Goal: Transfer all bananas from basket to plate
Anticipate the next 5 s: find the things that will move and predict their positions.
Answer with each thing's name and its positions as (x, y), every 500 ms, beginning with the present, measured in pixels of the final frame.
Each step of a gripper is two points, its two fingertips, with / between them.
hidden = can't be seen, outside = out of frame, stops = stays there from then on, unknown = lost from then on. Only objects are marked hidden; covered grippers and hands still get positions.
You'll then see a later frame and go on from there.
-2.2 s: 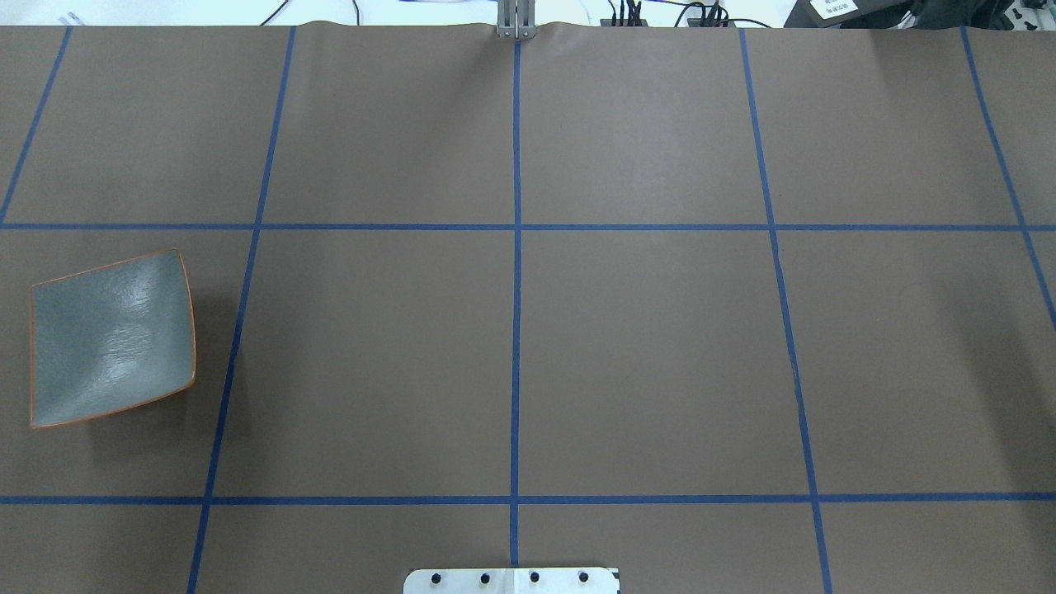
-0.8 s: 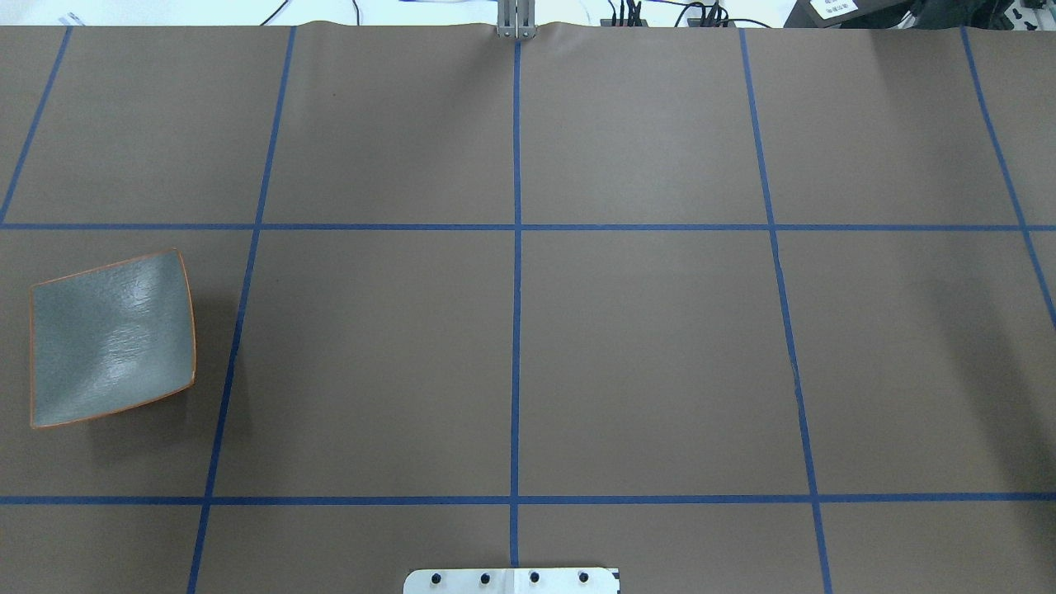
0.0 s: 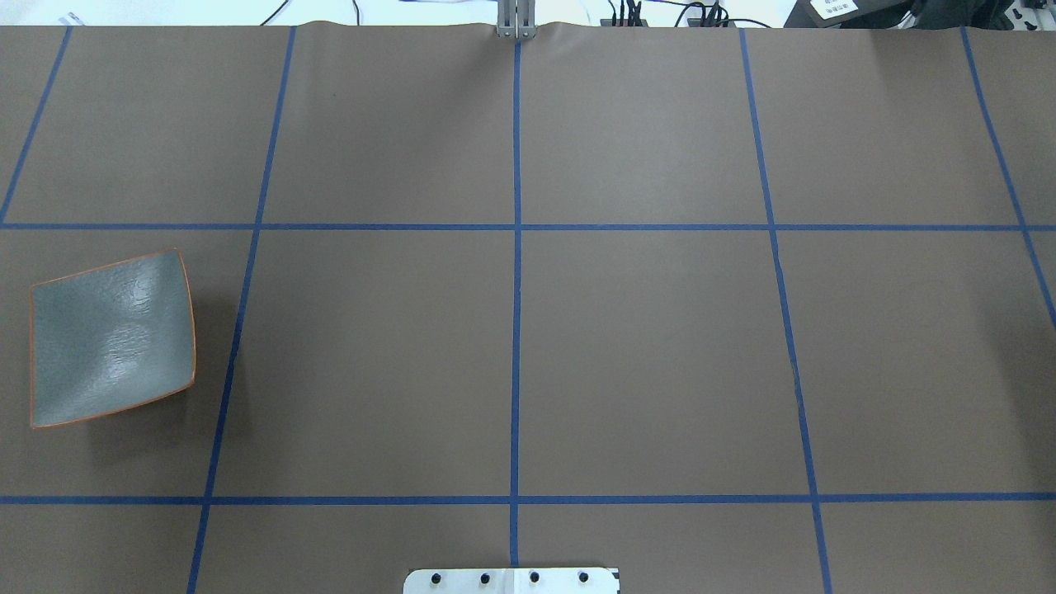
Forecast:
yellow banana: hidden hidden hidden hidden hidden hidden hidden hidden (940, 126) (764, 132) (624, 175)
robot's left gripper: outside outside outside outside outside outside outside outside outside outside (89, 99)/(131, 91)
robot's right gripper: outside outside outside outside outside outside outside outside (901, 82)/(929, 85) (738, 79)/(764, 91) (604, 116)/(631, 132)

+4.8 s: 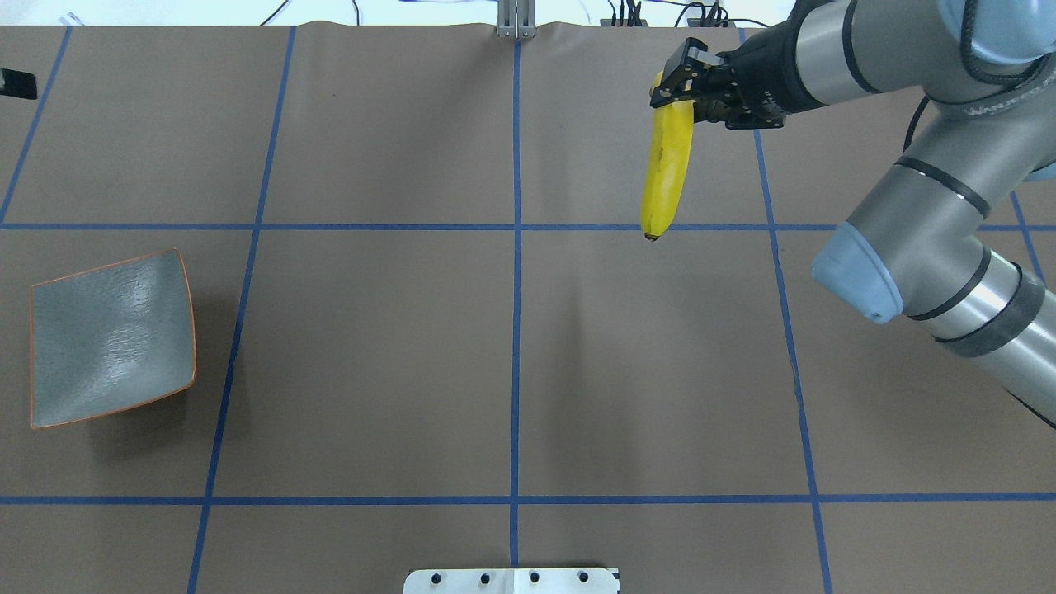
yellow banana: (667, 158) (558, 200) (473, 230) (439, 239) (433, 233) (428, 232) (431, 231) (410, 233) (361, 242) (240, 249) (127, 275)
robot's left gripper: outside/(41, 89) (206, 116)/(248, 104) (334, 184)/(379, 182) (371, 228)/(415, 233) (393, 263)/(436, 273) (414, 276)/(452, 287) (436, 285)/(455, 291) (433, 285)/(452, 290) (382, 296)/(399, 300) (250, 293)/(267, 294) (116, 320)/(135, 324)
robot's right gripper: (648, 103)/(674, 118) (539, 140)/(568, 156) (451, 167)/(482, 186) (423, 168)/(456, 188) (415, 160)/(448, 181) (412, 162)/(444, 183) (406, 160)/(439, 181) (407, 139)/(457, 173) (489, 114)/(552, 157) (627, 130)/(688, 153) (780, 157)/(838, 162)

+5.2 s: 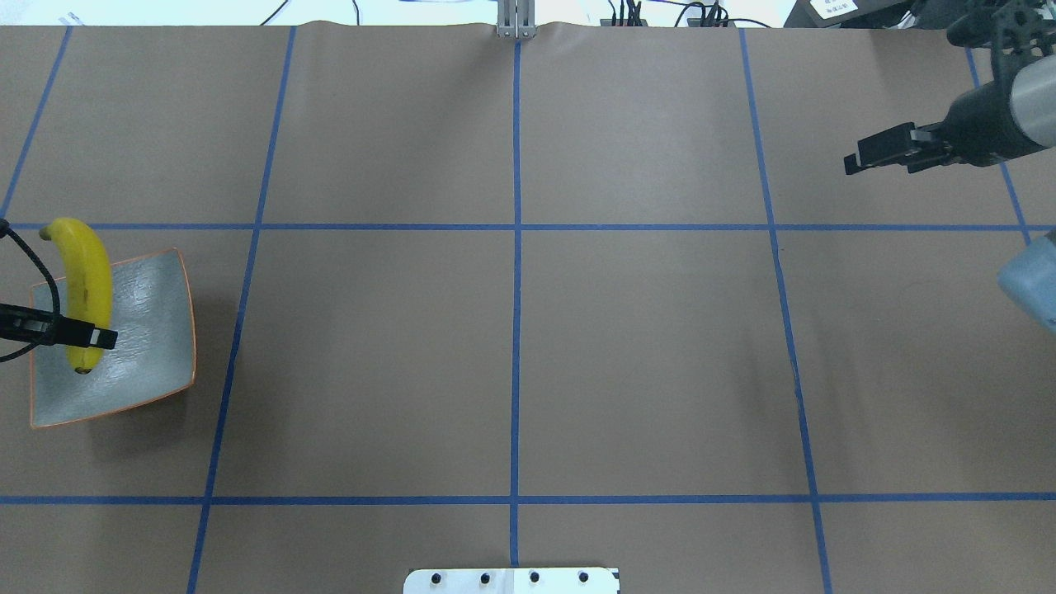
yellow banana: (86, 290) (93, 310) (116, 320) stops
robot's left gripper: (95, 336)/(116, 339) (95, 355)/(117, 359) (97, 356)/(129, 364) (35, 304)/(82, 317) (13, 286)/(56, 298) (14, 283)/(57, 295) stops
robot's right gripper: (844, 168)/(901, 166) (973, 188)/(1031, 171) outside outside outside outside outside outside outside outside outside

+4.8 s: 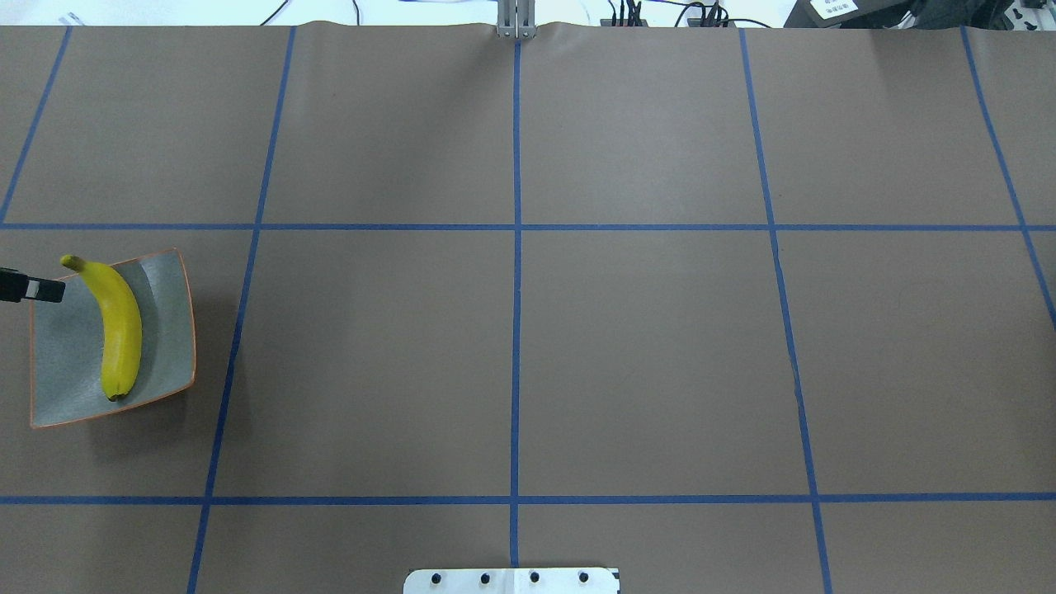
yellow banana: hidden hidden hidden hidden hidden (848, 101) (706, 123) (549, 176) (485, 213) (448, 241) (434, 252)
robot's left gripper: (18, 280)/(61, 293) (19, 280)/(62, 293) (18, 281)/(61, 293) (23, 277)/(66, 289) (28, 272)/(71, 282) (73, 238)/(115, 240) (220, 222)/(260, 220) (314, 225)/(356, 224) (373, 243)/(417, 247) (394, 259)/(438, 265) (409, 272)/(452, 281)
robot's right gripper: outside outside outside outside outside (867, 68)/(898, 74) (688, 86)/(717, 102) (533, 131)/(563, 151) (464, 176)/(497, 195) (428, 195)/(464, 214) (423, 196)/(459, 215)

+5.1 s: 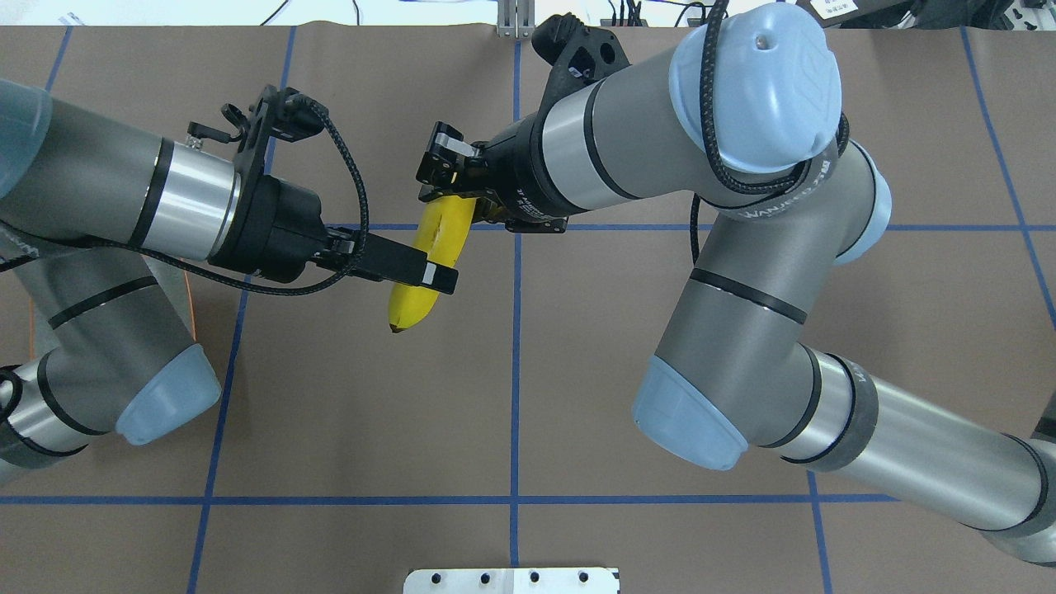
yellow banana: (434, 252) (435, 255) (370, 269) (296, 284) (223, 299) (142, 320) (148, 323) (134, 328) stops
robot's left gripper: (411, 273)/(453, 282) (434, 279)/(452, 284) (428, 281)/(446, 286) (338, 306)/(355, 309) (208, 337)/(227, 337) (116, 357)/(138, 359) (108, 348)/(136, 353) (94, 327)/(151, 342) (110, 313)/(165, 329) stops
robot's right gripper: (422, 196)/(458, 215) (421, 196)/(457, 214) (400, 162)/(479, 201) (500, 151)/(570, 184) (636, 155)/(702, 170) (759, 154)/(824, 154) (899, 158)/(961, 141) outside outside outside outside

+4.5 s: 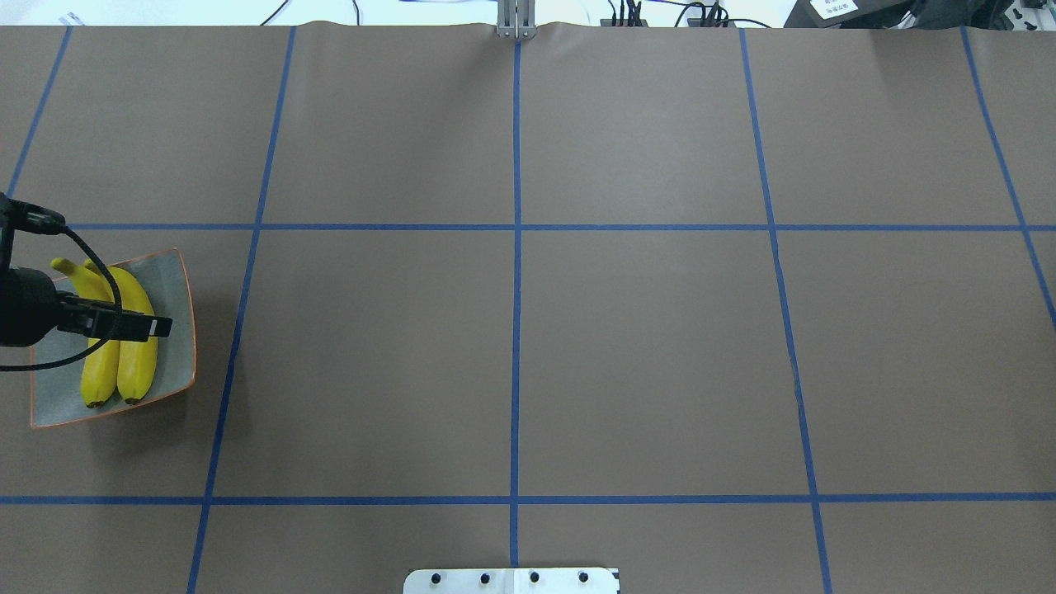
bright yellow curved banana: hidden hidden hidden hidden hidden hidden hidden (1030, 63) (854, 54) (702, 79) (619, 110)
robot's left gripper: (114, 310)/(168, 326) (116, 308)/(170, 325) (117, 307)/(171, 323) (118, 306)/(171, 323) (115, 304)/(168, 321) (140, 286)/(190, 298) (209, 253)/(259, 244) (292, 222)/(343, 197) (403, 212)/(457, 175) (467, 217)/(526, 176) (482, 234)/(542, 196)
robot's right gripper: outside outside outside outside outside outside outside (1037, 83)/outside (824, 56)/(850, 66) (652, 95)/(680, 108) (581, 125)/(609, 139)

